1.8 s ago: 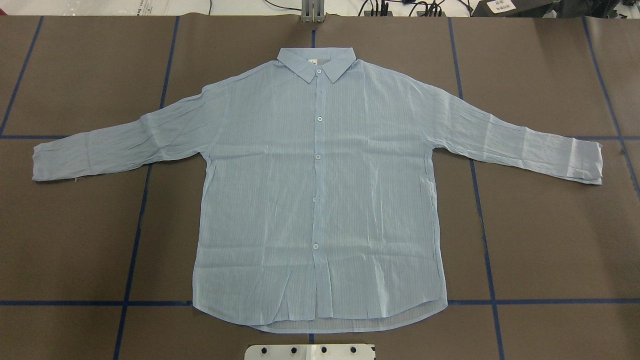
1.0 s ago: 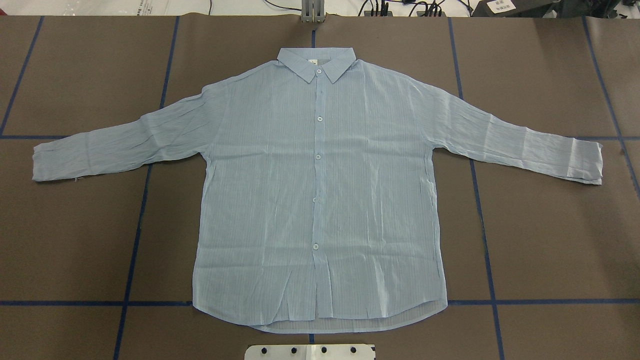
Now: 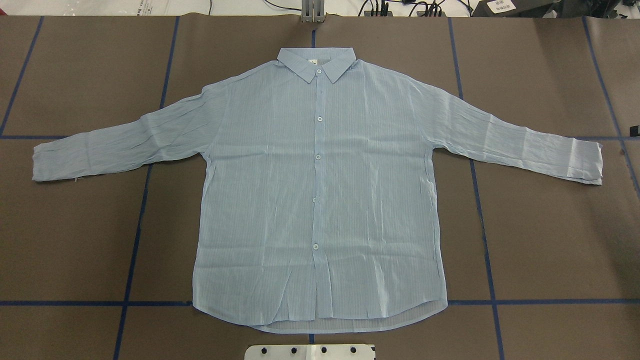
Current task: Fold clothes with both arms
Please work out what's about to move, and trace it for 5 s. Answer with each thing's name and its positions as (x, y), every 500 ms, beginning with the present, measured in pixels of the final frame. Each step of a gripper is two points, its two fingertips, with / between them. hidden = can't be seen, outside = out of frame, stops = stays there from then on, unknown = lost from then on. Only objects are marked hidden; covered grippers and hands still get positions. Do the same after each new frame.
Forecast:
robot's right gripper: (632, 132)/outside (591, 148)/(621, 150) (586, 153)/(612, 155) (586, 154)/(599, 154) (590, 153)/(590, 153) (587, 155)/(599, 155) (589, 154)/(607, 154) (595, 153)/(598, 153) (596, 137)/(596, 137) (567, 85)/(567, 85) (448, 57)/(448, 57)

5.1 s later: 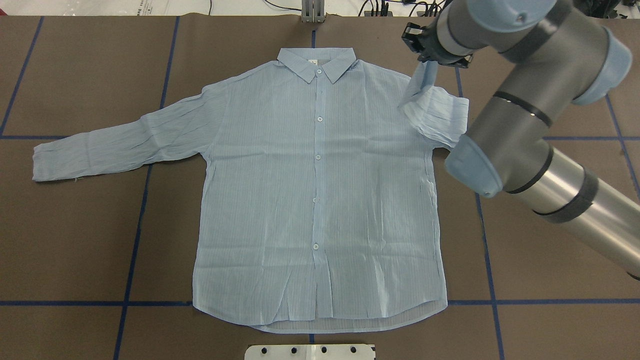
robot's left gripper: outside outside outside outside outside outside/(5, 107) (12, 147)/(36, 149) (23, 170)/(46, 173) (30, 174)/(46, 177) (40, 174)/(40, 174) (67, 145)/(68, 145)
robot's right gripper: (421, 58)/(421, 58) (329, 74)/(329, 74) (271, 87)/(272, 87) (246, 81)/(279, 89) (312, 50)/(352, 60) (448, 51)/(490, 55) (545, 70)/(588, 71) (575, 81)/(619, 80) stops

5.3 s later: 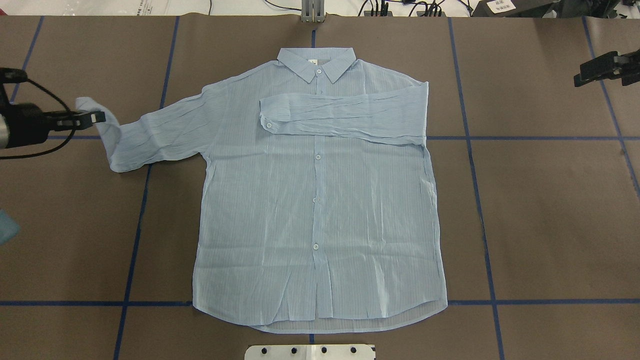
light blue button-up shirt: (305, 190) (312, 193) (318, 195) stops
robot's left gripper: (106, 115)/(106, 115) (215, 68)/(216, 68) (300, 85)/(301, 85) (337, 125)/(337, 125) (357, 157)/(377, 156) (316, 159)/(352, 166) (241, 174)/(277, 186) (178, 237)/(215, 245) (176, 298)/(212, 302) (186, 311)/(210, 313) (189, 303)/(211, 305)
robot's right gripper: (576, 82)/(620, 81) (576, 82)/(620, 81) (577, 83)/(621, 82) (577, 83)/(621, 83) (575, 82)/(619, 83) (526, 96)/(567, 103) (463, 169)/(503, 178) (447, 247)/(488, 256) (443, 261)/(484, 269) stops

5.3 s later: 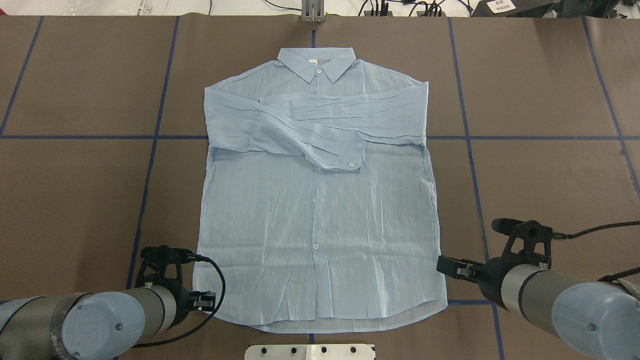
robot's left gripper: (187, 295)/(210, 296) (196, 290)/(217, 291) (201, 285)/(217, 286) (194, 286)/(211, 287) (196, 290)/(210, 291) (203, 290)/(203, 290) (206, 288)/(206, 288) (207, 285)/(207, 285) stops
robot's right gripper: (442, 261)/(483, 269) (442, 261)/(483, 269) (442, 261)/(483, 269) (441, 262)/(483, 270) (441, 264)/(482, 271) (440, 266)/(481, 274) (437, 272)/(463, 278) (430, 276)/(454, 282) (432, 288)/(453, 292) (434, 292)/(453, 296) (435, 297)/(449, 299)

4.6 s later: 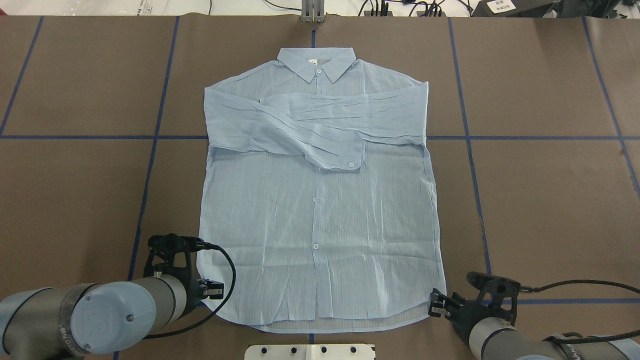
light blue button-up shirt: (318, 195) (318, 195) (318, 195) (318, 214) (316, 237) (315, 228) (313, 185) (311, 168) stops
robot's left gripper: (207, 283)/(207, 283) (207, 283)/(207, 283) (207, 283)/(207, 283) (194, 289)/(194, 289) (152, 311)/(152, 311) (176, 242)/(176, 242) (177, 149)/(177, 149) (198, 113)/(198, 113) (205, 108)/(205, 108) (202, 111)/(202, 111) (184, 135)/(208, 142)
robot's right gripper: (434, 293)/(452, 296) (435, 298)/(449, 300) (440, 300)/(442, 301) (457, 309)/(457, 309) (489, 322)/(489, 322) (467, 259)/(467, 259) (449, 156)/(449, 156) (423, 114)/(424, 114) (425, 113)/(425, 113) (422, 114)/(430, 117) (407, 106)/(442, 116)

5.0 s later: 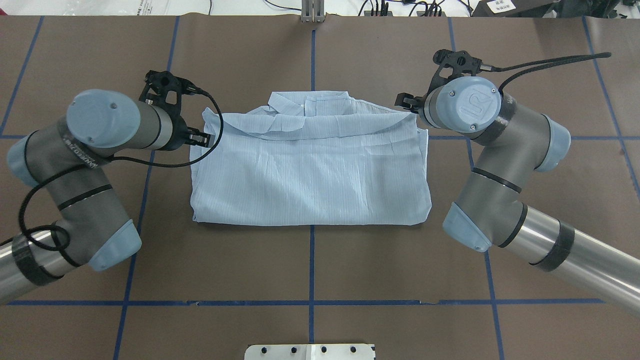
light blue button-up shirt: (311, 164) (311, 164) (311, 164) (307, 163) (288, 158) (251, 154) (236, 139) (228, 133) stops
robot's left gripper: (185, 133)/(209, 140) (180, 192)/(216, 200) (187, 208)/(218, 215) (206, 210)/(208, 211) (169, 172)/(169, 173) (131, 97)/(131, 97) (163, 44)/(163, 44) (146, 39)/(165, 47) (127, 41)/(160, 55) (123, 44)/(156, 58) (122, 45)/(155, 59)
robot's right gripper: (408, 106)/(442, 116) (406, 105)/(443, 115) (405, 105)/(442, 115) (405, 106)/(442, 116) (403, 107)/(440, 117) (392, 104)/(429, 116) (371, 104)/(407, 117) (324, 96)/(358, 114) (295, 105)/(322, 124) (296, 116)/(320, 132) (295, 122)/(315, 136)

